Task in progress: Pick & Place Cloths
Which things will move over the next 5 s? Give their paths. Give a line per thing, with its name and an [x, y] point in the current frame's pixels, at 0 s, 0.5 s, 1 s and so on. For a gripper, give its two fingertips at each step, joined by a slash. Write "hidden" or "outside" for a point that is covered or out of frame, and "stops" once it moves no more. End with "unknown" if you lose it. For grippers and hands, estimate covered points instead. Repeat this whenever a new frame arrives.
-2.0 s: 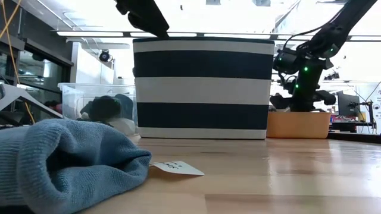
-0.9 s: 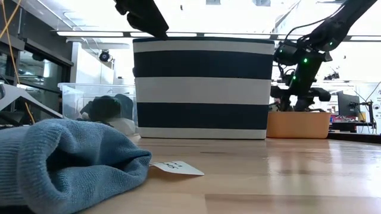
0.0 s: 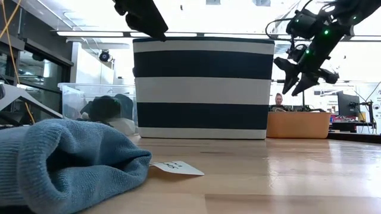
robot's left gripper: [165, 38]/[165, 30] [152, 48]/[153, 39] [144, 53]/[144, 41] [141, 54]/[141, 40] [134, 50]/[132, 29] [122, 40]/[119, 16] [96, 37]/[84, 4] [43, 70]/outside [15, 102]/outside [59, 84]/outside [52, 136]/outside
robot's right gripper: [283, 94]/[291, 96] [288, 85]/[295, 87] [296, 76]/[302, 80] [295, 56]/[292, 63] [305, 29]/[295, 40] [314, 29]/[303, 40] [312, 40]/[303, 50] stops

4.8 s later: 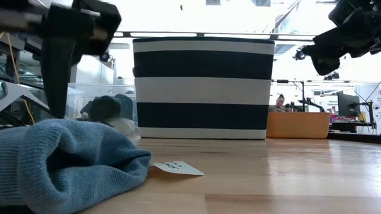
blue sock with tag: [63, 165] [65, 162] [84, 134] [112, 107] [184, 83] [255, 59] [272, 56] [272, 59] [269, 62] [271, 60] [282, 46]
robot's left gripper: [58, 105]/outside [39, 156]/outside outside [69, 83]/[68, 83] [211, 27]/[211, 27] [256, 33]/[256, 33] [269, 35]/[269, 35] [267, 39]/[267, 39] [265, 41]/[265, 41] [266, 40]/[266, 40] [276, 24]/[276, 24]
robot's right gripper: [312, 41]/[303, 50] [312, 41]/[303, 51] [312, 41]/[303, 51] [312, 41]/[303, 51] [312, 41]/[303, 51] [312, 41]/[303, 50] [313, 40]/[304, 51] [316, 39]/[301, 52] [322, 31]/[291, 53] [327, 25]/[289, 48] [320, 18]/[285, 37]

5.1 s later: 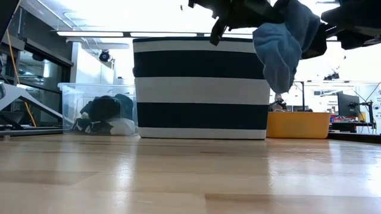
blue sock with tag: [285, 43] [288, 29] [285, 19] [280, 18] [283, 23] [283, 29] [285, 34] [291, 31] [301, 30] [306, 35] [295, 37]
robot's left gripper: [275, 23]/[275, 23] [277, 10]/[277, 10] [271, 2]/[271, 2] outside [269, 6]/[269, 6] [263, 19]/[274, 11] [243, 26]/[259, 16] [207, 40]/[216, 34] [192, 44]/[199, 43] [197, 41]/[203, 37] [221, 20]/[224, 9]
robot's right gripper: [320, 16]/[285, 35] [302, 14]/[275, 28] [280, 15]/[267, 24] [274, 13]/[268, 19] [270, 15]/[270, 15] [268, 25]/[268, 25] [273, 38]/[273, 38] [284, 28]/[284, 28] [298, 24]/[298, 24] [305, 32]/[305, 32] [294, 36]/[294, 36]

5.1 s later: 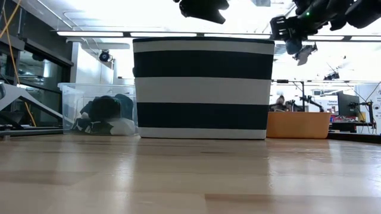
blue sock with tag: [293, 37] [273, 29] [282, 37] [286, 68] [290, 99] [293, 118] stops
robot's left gripper: [222, 20]/[223, 9] [224, 17]/[224, 4] [224, 15]/[223, 1] [217, 6]/outside [181, 13]/outside [150, 21]/[144, 6] [128, 34]/[120, 21] [120, 41]/[112, 28] [120, 41]/[111, 28] [120, 42]/[112, 29] [112, 40]/[103, 29]
robot's right gripper: [289, 36]/[289, 36] [268, 24]/[268, 24] [276, 37]/[276, 37] [286, 82]/[286, 82] [289, 109]/[289, 109] [289, 121]/[289, 121] [286, 124]/[289, 124] [278, 121]/[289, 122] [282, 108]/[294, 109] [281, 96]/[291, 98] [273, 50]/[274, 52]

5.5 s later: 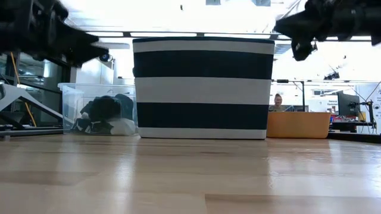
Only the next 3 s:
robot's left gripper: [107, 47]/[98, 36] [105, 50]/[98, 41] [99, 56]/[93, 47] [97, 55]/[87, 46] [97, 53]/[86, 44] [93, 51]/[74, 41] [93, 53]/[74, 42]
robot's right gripper: [275, 22]/[273, 26] [283, 31]/[280, 35] [287, 46]/[285, 49] [296, 51]/[293, 54] [300, 41]/[296, 45] [300, 36]/[296, 40] [285, 49]/[284, 52]

